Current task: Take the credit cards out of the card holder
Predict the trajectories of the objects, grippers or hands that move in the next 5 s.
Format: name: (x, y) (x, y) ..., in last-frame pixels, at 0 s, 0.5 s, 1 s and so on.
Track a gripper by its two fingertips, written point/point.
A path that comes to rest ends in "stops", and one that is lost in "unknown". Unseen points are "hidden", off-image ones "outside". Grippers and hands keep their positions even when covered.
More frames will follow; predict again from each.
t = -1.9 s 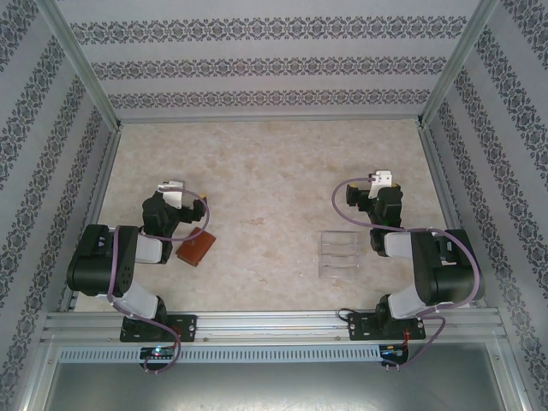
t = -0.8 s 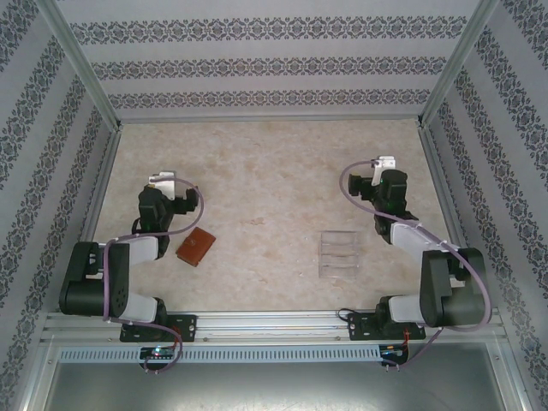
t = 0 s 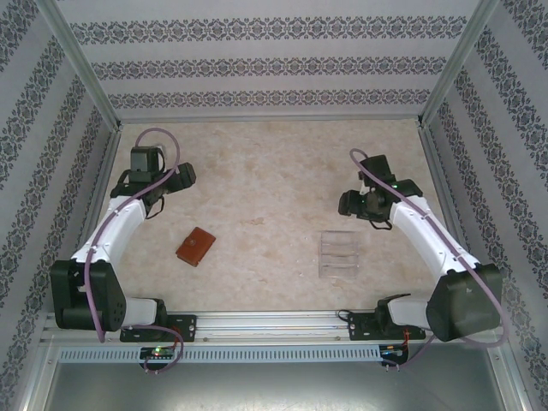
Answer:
clear acrylic card stand: (339, 254) (339, 254) (339, 254) (338, 255) (337, 256) (329, 248) (304, 228) (289, 213) (281, 202) (278, 197) (275, 192)
robot's left gripper: (162, 181)/(189, 173) (163, 197)/(192, 190) (162, 198)/(191, 193) (159, 197)/(189, 192) (158, 197)/(188, 192) (157, 197)/(187, 192) (158, 199)/(188, 194) (159, 199)/(189, 194) (161, 201)/(191, 196) stops
robot's right gripper: (345, 208)/(364, 212) (329, 232)/(337, 233) (321, 239)/(327, 240) (319, 240)/(324, 241) (321, 241)/(322, 241) (314, 234)/(315, 234) (291, 215)/(292, 215) (266, 192)/(267, 192) (265, 187)/(265, 187) (263, 182)/(264, 182) (258, 178)/(262, 178)

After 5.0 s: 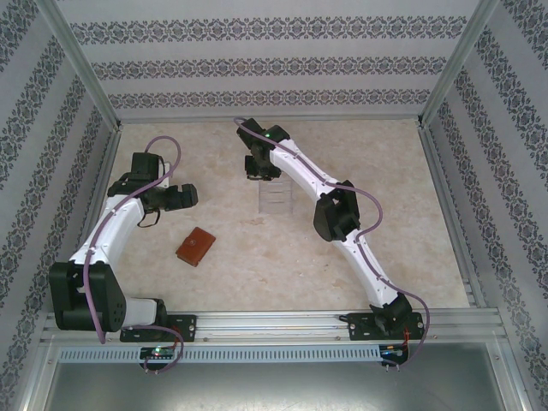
brown leather card holder: (196, 247) (196, 247) (197, 247) (204, 247) (205, 247) (212, 242) (239, 240) (251, 241) stops
robot's left gripper: (163, 203)/(192, 198) (172, 215)/(198, 207) (182, 245)/(206, 232) (192, 253)/(218, 244) (193, 249)/(219, 245) (199, 243)/(222, 241) (230, 237)/(253, 238) (236, 238)/(262, 240) (241, 233)/(255, 234) (243, 239)/(253, 240) (242, 240)/(252, 241)
robot's right gripper: (258, 178)/(262, 178) (252, 175)/(262, 175) (243, 164)/(259, 165) (251, 175)/(266, 177) (260, 177)/(275, 179) (268, 182)/(283, 184) (290, 193)/(305, 196) (298, 199)/(313, 203) (298, 198)/(312, 202) (298, 199)/(312, 203) (299, 203)/(313, 207)

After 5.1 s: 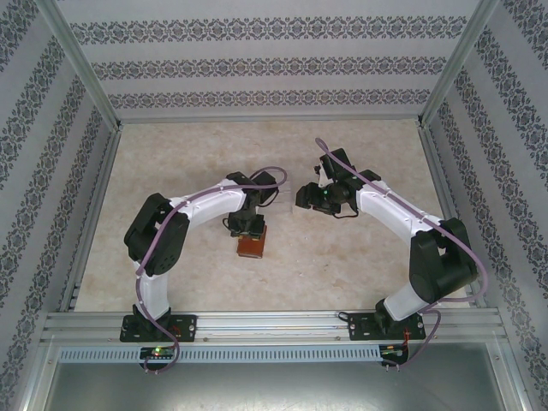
brown leather card holder: (252, 241) (252, 241) (254, 242) (261, 243) (265, 244) (266, 243) (267, 243) (267, 243) (267, 243) (270, 244) (272, 246)
robot's left gripper: (242, 237)/(253, 239) (244, 239)/(252, 240) (247, 239)/(249, 239) (258, 241)/(258, 241) (260, 240)/(260, 240) (247, 235)/(248, 235) (240, 235)/(250, 234) (244, 234)/(262, 233) (244, 238)/(251, 239) (249, 241)/(250, 241) (249, 249)/(250, 249)
robot's right gripper: (299, 203)/(313, 207) (299, 203)/(313, 207) (291, 219)/(304, 224) (273, 233)/(284, 237) (271, 242)/(279, 246) (274, 242)/(281, 245) (278, 244)/(286, 246) (281, 242)/(290, 244) (283, 243)/(292, 245) (278, 240)/(290, 242) (263, 240)/(287, 240)

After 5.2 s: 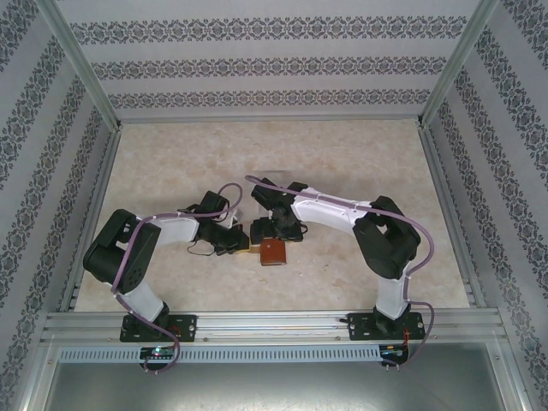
brown leather card holder: (273, 247) (273, 247) (274, 247) (274, 247) (273, 247) (276, 247) (278, 247) (278, 247) (280, 247) (283, 247) (285, 247)
robot's left gripper: (249, 249)/(250, 248) (249, 248)/(250, 248) (249, 248)/(250, 248) (249, 248)/(250, 248) (248, 247)/(249, 247) (244, 243)/(247, 242) (249, 219)/(257, 217) (260, 238)/(270, 236) (257, 245)/(269, 242) stops
robot's right gripper: (259, 242)/(287, 241) (261, 248)/(289, 246) (263, 249)/(290, 247) (265, 245)/(293, 244) (270, 241)/(295, 240) (292, 241)/(300, 241) (293, 240)/(296, 240) (293, 240)/(296, 240) (293, 239)/(296, 240) (297, 241)/(307, 242) (301, 248)/(322, 247)

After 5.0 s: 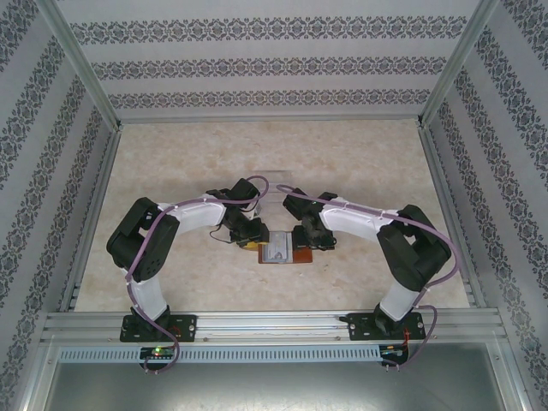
robot's right gripper: (301, 247)/(322, 247) (302, 248)/(323, 247) (303, 244)/(321, 243) (297, 233)/(310, 233) (290, 240)/(299, 241) (291, 245)/(299, 247) (285, 242)/(293, 244) (282, 242)/(290, 244) (283, 244)/(289, 246) (285, 243)/(290, 245) (287, 243)/(291, 244)

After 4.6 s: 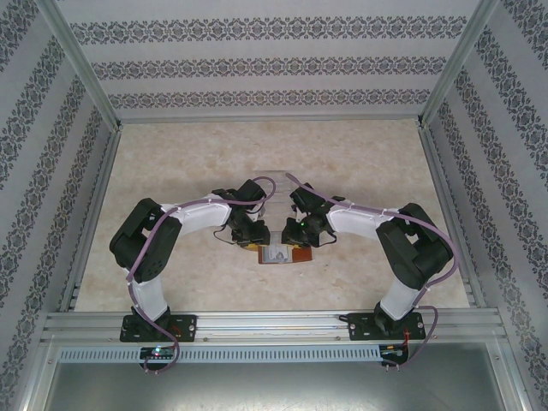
robot's right gripper: (285, 243)/(290, 244) (288, 243)/(293, 244) (288, 239)/(293, 241) (287, 239)/(292, 242) (284, 240)/(289, 243) (286, 241)/(289, 243) (291, 240)/(293, 241) (298, 243)/(300, 244) (302, 245)/(304, 246) (300, 241)/(303, 242) (295, 242)/(300, 244)

